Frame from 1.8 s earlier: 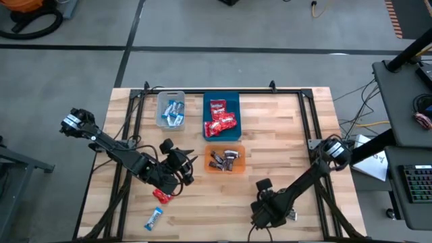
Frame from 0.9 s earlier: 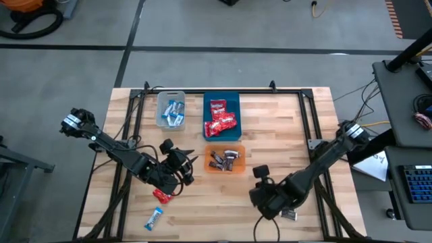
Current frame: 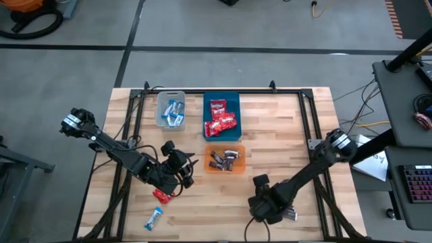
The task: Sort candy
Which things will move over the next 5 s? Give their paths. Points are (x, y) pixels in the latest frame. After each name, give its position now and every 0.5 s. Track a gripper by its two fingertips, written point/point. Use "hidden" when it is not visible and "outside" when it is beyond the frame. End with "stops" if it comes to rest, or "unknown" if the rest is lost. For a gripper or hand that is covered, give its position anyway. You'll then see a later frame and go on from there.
red candy packet: (163, 196) (163, 196) (163, 196) (163, 196) hidden hidden hidden hidden hidden hidden (212, 199)
robot's left gripper: (195, 154)/(198, 159) (195, 154)/(198, 159) (195, 154)/(198, 159) (197, 160)/(199, 165) (182, 181)/(184, 186) (162, 190)/(167, 194) (162, 191)/(169, 196) (162, 192)/(170, 198) (165, 192)/(168, 195) (185, 187)/(186, 187) (212, 202)/(212, 202)
robot's right gripper: (263, 203)/(260, 196) (262, 202)/(260, 197) (258, 197)/(258, 197) (232, 173)/(232, 173) (226, 156)/(226, 156) (232, 156)/(232, 156) (232, 157)/(232, 157) (233, 160)/(233, 160) (233, 160)/(233, 160) (232, 166)/(232, 166) (231, 183)/(231, 183)

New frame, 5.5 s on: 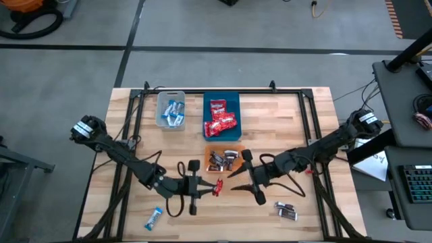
red candy packet: (218, 188) (224, 183) (226, 180) (226, 164) (227, 129) (227, 114) stops
robot's left gripper: (218, 188)/(218, 189) (226, 184)/(226, 184) (226, 181)/(226, 183) (218, 169)/(218, 176) (197, 156)/(199, 164) (190, 162)/(193, 169) (170, 198)/(174, 204) (156, 212)/(161, 218) (155, 212)/(160, 218) (156, 213)/(157, 215) (176, 207)/(177, 207)
robot's right gripper: (231, 188)/(228, 178) (227, 187)/(223, 175) (226, 184)/(225, 182) (223, 162)/(223, 161) (228, 108)/(229, 106) (224, 113)/(228, 107) (228, 128)/(231, 121) (227, 142)/(229, 133) (227, 144)/(229, 135) (230, 146)/(232, 138) (231, 152)/(232, 143)

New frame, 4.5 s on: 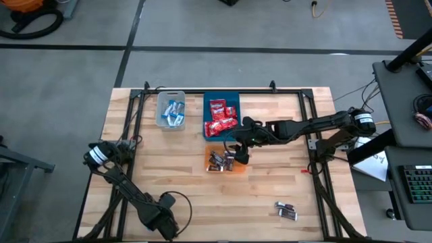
blue candy bar: (153, 219) hidden hidden hidden hidden hidden hidden (169, 105) stops
robot's left gripper: (156, 213)/(157, 215) (176, 207)/(177, 207) (194, 160)/(194, 161) (177, 113)/(177, 114) (173, 100)/(174, 100) (172, 100)/(174, 101) (174, 100)/(179, 103) (191, 124)/(193, 129) (194, 140)/(197, 145) (197, 143)/(200, 148) (197, 143)/(200, 148)
robot's right gripper: (230, 146)/(232, 138) (231, 152)/(232, 143) (241, 168)/(240, 158) (246, 172)/(246, 163) (245, 172)/(245, 162) (246, 171)/(246, 162) (254, 172)/(255, 164) (277, 200)/(280, 193) (284, 210)/(288, 202) (282, 205)/(284, 201) (279, 199)/(279, 199)

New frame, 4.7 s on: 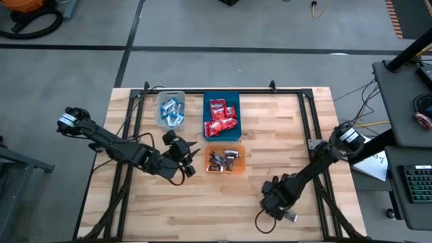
brown and silver candy bar: hidden hidden hidden (240, 165) (233, 163) (229, 163) (231, 163) (233, 164) stops
robot's left gripper: (197, 143)/(200, 148) (197, 143)/(200, 148) (197, 143)/(200, 148) (197, 143)/(200, 148) (199, 147)/(203, 151) (200, 150)/(203, 155) stops
robot's right gripper: (280, 202)/(281, 200) (275, 196)/(275, 196) (256, 172)/(256, 172) (234, 156)/(234, 155) (226, 155)/(227, 155) (225, 155)/(227, 150) (242, 181)/(242, 176) (272, 200)/(273, 195) (290, 209)/(292, 205) (283, 216)/(285, 212) (289, 225)/(292, 220)

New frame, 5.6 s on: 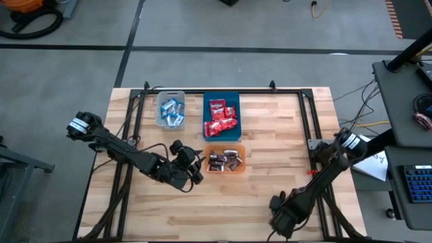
brown and silver candy bar: hidden hidden hidden hidden hidden (252, 182) (239, 167) (230, 158) stops
robot's left gripper: (203, 151)/(206, 156) (203, 151)/(206, 156) (203, 151)/(206, 156) (203, 151)/(206, 155) (202, 150)/(206, 154) (202, 150)/(206, 154) (204, 156)/(206, 161) (204, 160)/(206, 165) (199, 156)/(200, 162) (181, 148)/(181, 154) (163, 135)/(163, 141)
robot's right gripper: (291, 222)/(293, 217) (289, 211)/(289, 205) (289, 208)/(289, 206) (292, 216)/(292, 205) (290, 213)/(290, 209) (275, 206)/(275, 206) (234, 169)/(234, 169) (228, 154)/(228, 152) (228, 154)/(231, 147) (234, 150)/(236, 143) (253, 137)/(255, 130)

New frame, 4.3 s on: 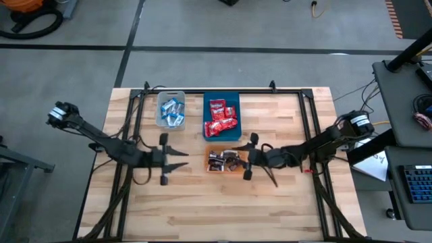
robot's left gripper: (190, 156)/(190, 163) (170, 131)/(171, 137) (160, 129)/(161, 135) (164, 131)/(165, 136) (166, 133)/(168, 138) stops
robot's right gripper: (229, 156)/(231, 149) (242, 139)/(244, 132) (261, 136)/(263, 129) (270, 136)/(272, 129) (277, 128)/(280, 121) (273, 140)/(274, 132) (273, 150)/(272, 143) (275, 156)/(273, 149) stops

